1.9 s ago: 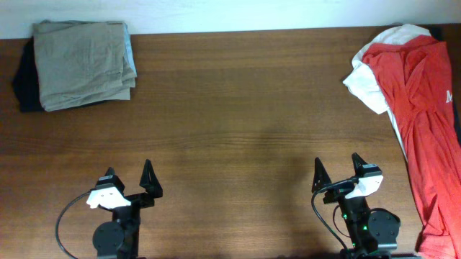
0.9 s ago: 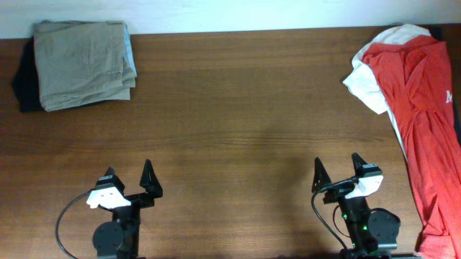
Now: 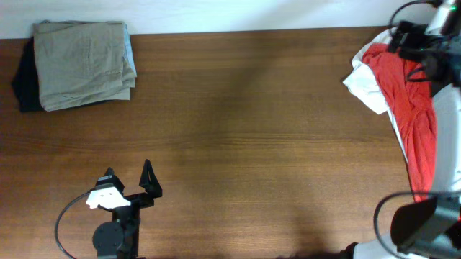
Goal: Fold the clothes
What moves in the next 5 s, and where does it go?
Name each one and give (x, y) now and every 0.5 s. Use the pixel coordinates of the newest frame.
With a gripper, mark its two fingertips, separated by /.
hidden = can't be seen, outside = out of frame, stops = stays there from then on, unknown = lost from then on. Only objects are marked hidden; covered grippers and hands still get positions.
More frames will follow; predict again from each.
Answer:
red t-shirt: (426, 129) (426, 129) (426, 129) (418, 128) (298, 113) (184, 140) (184, 140) (184, 140) (184, 140) (185, 140) (177, 145)
robot's left gripper: (112, 169)/(147, 162) (112, 169)/(147, 162) (112, 169)/(147, 162) (112, 169)/(147, 162) (112, 169)/(147, 162) (112, 169)/(147, 162) (131, 162)/(164, 164) (155, 161)/(191, 164) (180, 185)/(204, 185) (172, 172)/(172, 172) (85, 187)/(85, 187)
robot's right gripper: (399, 32)/(440, 44) (417, 96)/(448, 105) (415, 105)/(441, 108) (433, 106)/(434, 106) (209, 59)/(210, 59) (202, 70)/(239, 46) (268, 92)/(301, 91) (262, 92)/(293, 93) (264, 90)/(296, 91) (269, 90)/(301, 90) (249, 100)/(279, 101)

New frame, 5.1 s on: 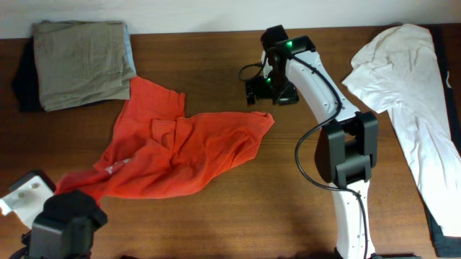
red t-shirt: (176, 145) (173, 147) (173, 147) (173, 147) (187, 133) (249, 135) (251, 111) (248, 107) (247, 107) (246, 107) (238, 119)
robot's left gripper: (76, 195)/(76, 195) (74, 213)/(74, 213) (80, 209)/(80, 209) (80, 210)/(82, 208) (92, 190)/(93, 190) (63, 134)/(63, 134) (145, 26)/(145, 26) (140, 85)/(176, 79) (153, 154)/(195, 147) (174, 207)/(206, 194) (165, 204)/(165, 204)
robot's right gripper: (249, 103)/(278, 103) (183, 127)/(207, 111) (168, 142)/(185, 125) (172, 136)/(184, 126) (218, 97)/(218, 97) (420, 46)/(420, 47) (356, 30)/(356, 30) (322, 56)/(358, 65) (352, 74)/(387, 88) (349, 74)/(383, 89) (342, 93)/(376, 107)

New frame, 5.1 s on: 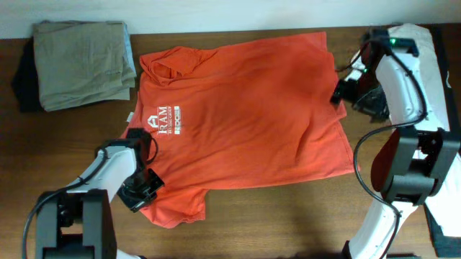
red t-shirt: (236, 122) (236, 122) (236, 122) (238, 124) (238, 114) (237, 108) stops
robot's left gripper: (149, 205)/(149, 205) (146, 204)/(146, 204) (147, 203)/(147, 203) (140, 198)/(140, 198) (134, 164)/(134, 164) (133, 122)/(134, 121) (134, 119)/(137, 116) (149, 81)/(177, 68) (143, 90)/(168, 77) (144, 89)/(153, 84) (148, 85)/(148, 85)
robot's right gripper: (338, 106)/(371, 119) (339, 161)/(367, 181) (344, 165)/(360, 178) (358, 166)/(358, 166) (367, 135)/(367, 135) (346, 115)/(346, 115) (338, 109)/(344, 113) (308, 50)/(337, 60) (302, 61)/(330, 70) (302, 61)/(330, 70) (301, 26)/(333, 28)

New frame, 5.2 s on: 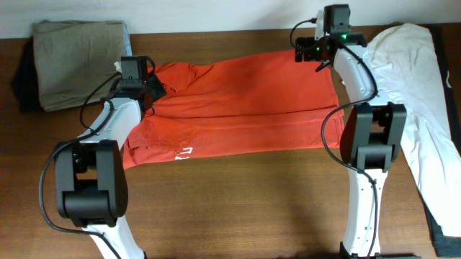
red t-shirt: (236, 108) (236, 108) (236, 108) (236, 117) (233, 125) (230, 127) stops
robot's left gripper: (149, 87)/(149, 87) (150, 92)/(150, 92) (150, 92)/(150, 92) (125, 111)/(125, 111) (123, 142)/(123, 142) (115, 156)/(126, 150) (146, 122)/(149, 121) (137, 130)/(141, 128) (129, 130)/(133, 127) (153, 113)/(154, 112) (188, 128)/(190, 127)
robot's right gripper: (298, 51)/(326, 51) (297, 51)/(324, 54) (313, 54)/(316, 55) (331, 54)/(331, 54) (342, 86)/(343, 86) (332, 105)/(349, 108) (319, 97)/(334, 99) (324, 112)/(339, 112) (327, 128)/(338, 128) (319, 99)/(335, 102) (308, 116)/(324, 119)

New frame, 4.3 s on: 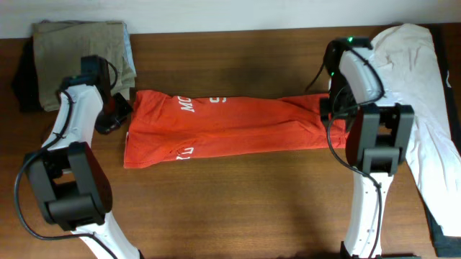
red t-shirt: (229, 127) (229, 128) (229, 128) (227, 127) (225, 126) (222, 125) (218, 125) (215, 124) (215, 124) (215, 124) (209, 125)
robot's left gripper: (119, 124)/(120, 123) (195, 113)/(197, 113) (147, 134)/(149, 133) (97, 111)/(100, 110) (97, 122)/(126, 104) (122, 128)/(151, 113) (122, 127)/(151, 112) (122, 127)/(151, 111) (124, 126)/(153, 111) (123, 120)/(150, 105) (153, 126)/(175, 113)
robot's right gripper: (328, 131)/(346, 131) (293, 116)/(308, 117) (307, 115)/(322, 117) (323, 85)/(354, 93) (320, 101)/(343, 110) (333, 109)/(333, 110) (253, 105)/(257, 105) (262, 117)/(276, 118) (223, 144)/(236, 142) (311, 75)/(342, 84) (329, 74)/(359, 86)

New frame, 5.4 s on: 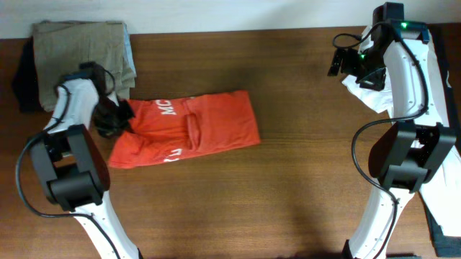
red t-shirt: (187, 129) (187, 122) (203, 121) (205, 118) (205, 119) (205, 120) (207, 121) (212, 122) (216, 123) (217, 125) (197, 129)
robot's left gripper: (132, 131)/(133, 131) (184, 95)/(184, 95) (212, 107)/(231, 104) (204, 93)/(224, 88) (232, 85)/(232, 85) (238, 98)/(270, 96) (226, 113)/(253, 114) (245, 116)/(245, 116) (266, 145)/(285, 148) (204, 117)/(208, 117) (171, 131)/(177, 130)

